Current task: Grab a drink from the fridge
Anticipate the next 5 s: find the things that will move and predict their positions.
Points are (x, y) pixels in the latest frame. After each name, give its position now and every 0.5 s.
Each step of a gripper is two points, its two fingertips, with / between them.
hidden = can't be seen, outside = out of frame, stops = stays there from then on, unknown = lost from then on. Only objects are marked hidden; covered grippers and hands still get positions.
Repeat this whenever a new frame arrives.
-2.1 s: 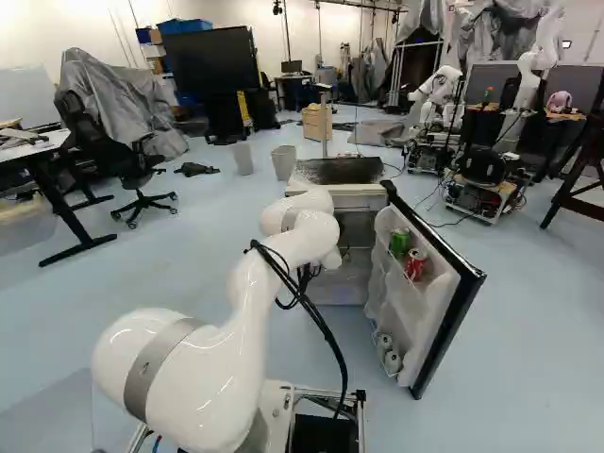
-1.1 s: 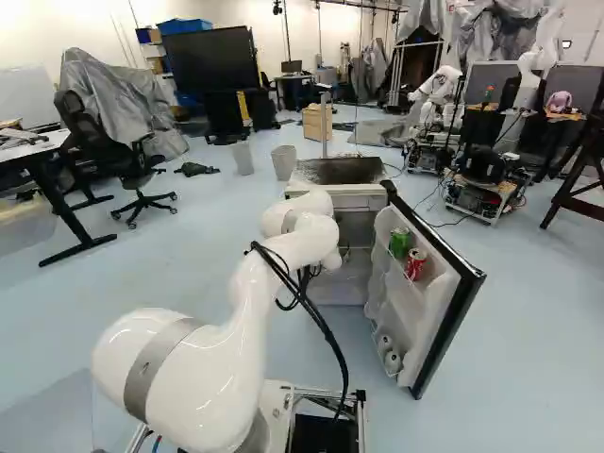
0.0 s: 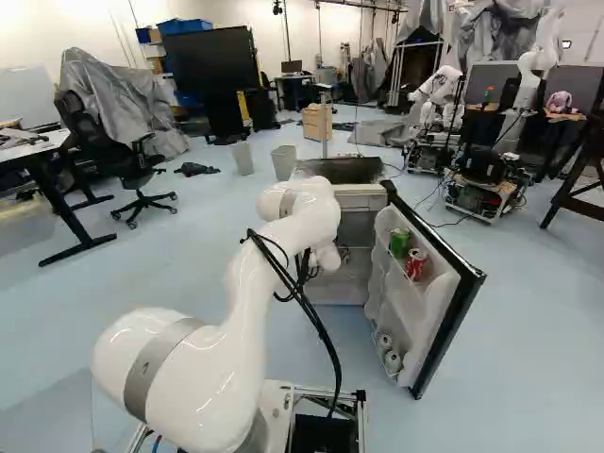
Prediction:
robot gripper: (316, 239)/(329, 239) (315, 238)/(328, 238) (314, 238)/(327, 238) (312, 237)/(326, 237) (311, 236)/(325, 236) (310, 235)/(325, 235) (309, 233)/(324, 233) (308, 231)/(323, 231) (306, 229)/(322, 229) (305, 226)/(322, 226) (304, 220)/(322, 220)

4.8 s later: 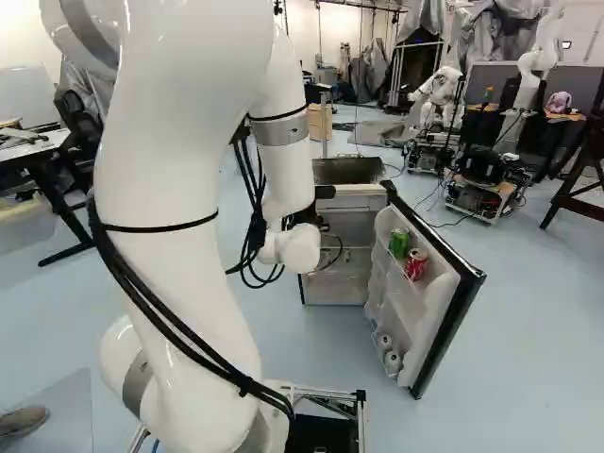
red soda can: (313, 224) (313, 213) (314, 203) (314, 193) (315, 182) (317, 175) hidden hidden hidden hidden hidden
robot gripper: (305, 224)/(322, 224) (304, 214)/(323, 214) (304, 204)/(323, 204) (305, 195)/(324, 195) (305, 184)/(325, 184) (307, 176)/(327, 176) (310, 172)/(328, 172) stops

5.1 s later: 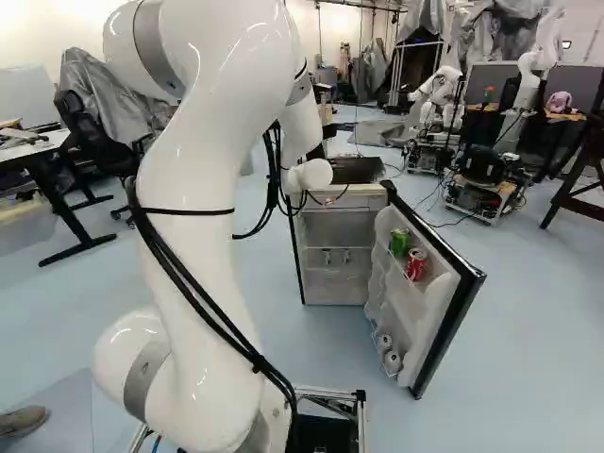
robot gripper: (312, 171)/(328, 171) (309, 172)/(333, 172) (304, 173)/(339, 173) (299, 173)/(343, 173) (302, 173)/(348, 174) (314, 170)/(363, 173) (332, 169)/(384, 174) (352, 169)/(406, 180) (373, 173)/(427, 191) (392, 184)/(442, 206) (403, 190)/(446, 218)

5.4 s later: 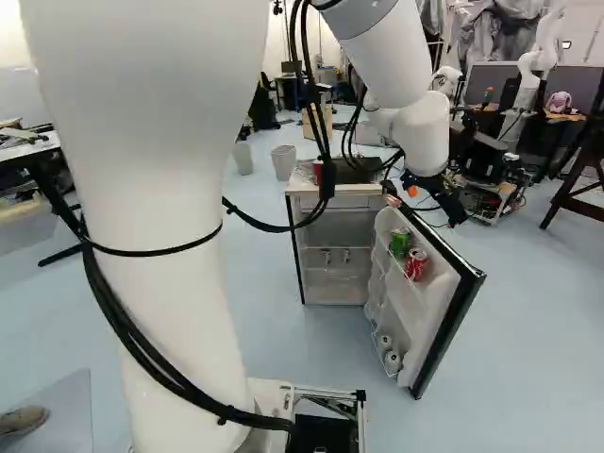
mini fridge door: (417, 288) (417, 288) (417, 288) (417, 288) (417, 288) (417, 288) (417, 288) (414, 289) (405, 290) (395, 292) (387, 293)
robot gripper: (412, 195)/(448, 226) (423, 195)/(460, 226) (428, 199)/(466, 231) (428, 204)/(466, 239) (427, 209)/(466, 247) (426, 214)/(466, 254) (425, 215)/(464, 257) (422, 219)/(460, 260) (415, 222)/(454, 263) (409, 225)/(448, 265) (402, 228)/(441, 269)

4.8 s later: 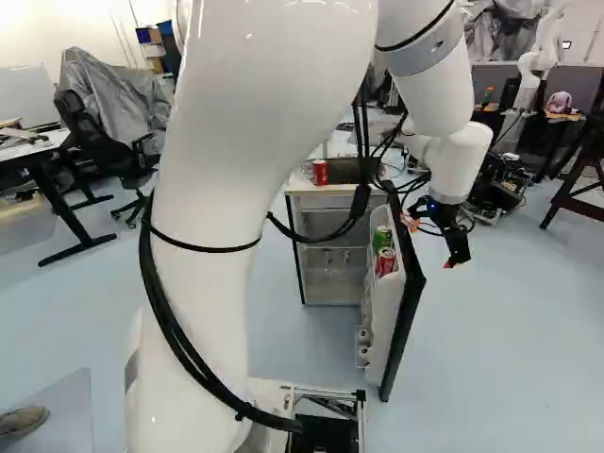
mini fridge door: (390, 293) (380, 292) (370, 290) (363, 289) (357, 286) (351, 283) (348, 279) (346, 276) (344, 272) (342, 268) (341, 265)
robot gripper: (405, 226)/(444, 267) (399, 232)/(435, 270) (392, 235)/(425, 272) (381, 236)/(412, 273) (369, 237)/(399, 272) (355, 238)/(386, 271) (343, 237)/(375, 269) (332, 237)/(364, 266) (321, 236)/(353, 264) (311, 234)/(343, 258) (304, 229)/(337, 253)

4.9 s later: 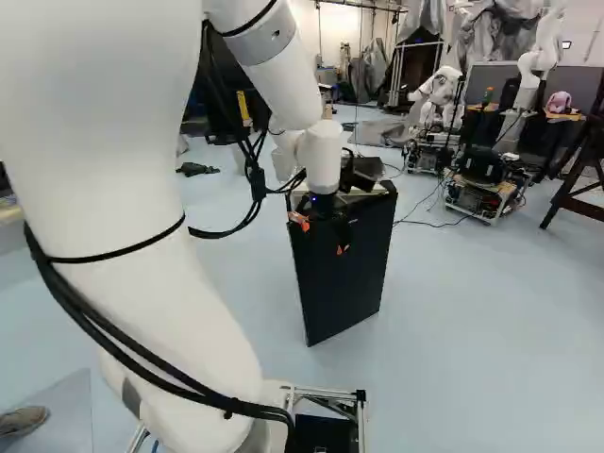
robot gripper: (306, 230)/(338, 254) (299, 226)/(332, 247) (295, 223)/(328, 241) (295, 222)/(329, 240) (301, 223)/(340, 237) (307, 223)/(349, 231) (309, 219)/(353, 220) (308, 221)/(352, 218) (307, 233)/(350, 231) (305, 232)/(349, 229) (305, 229)/(348, 225)

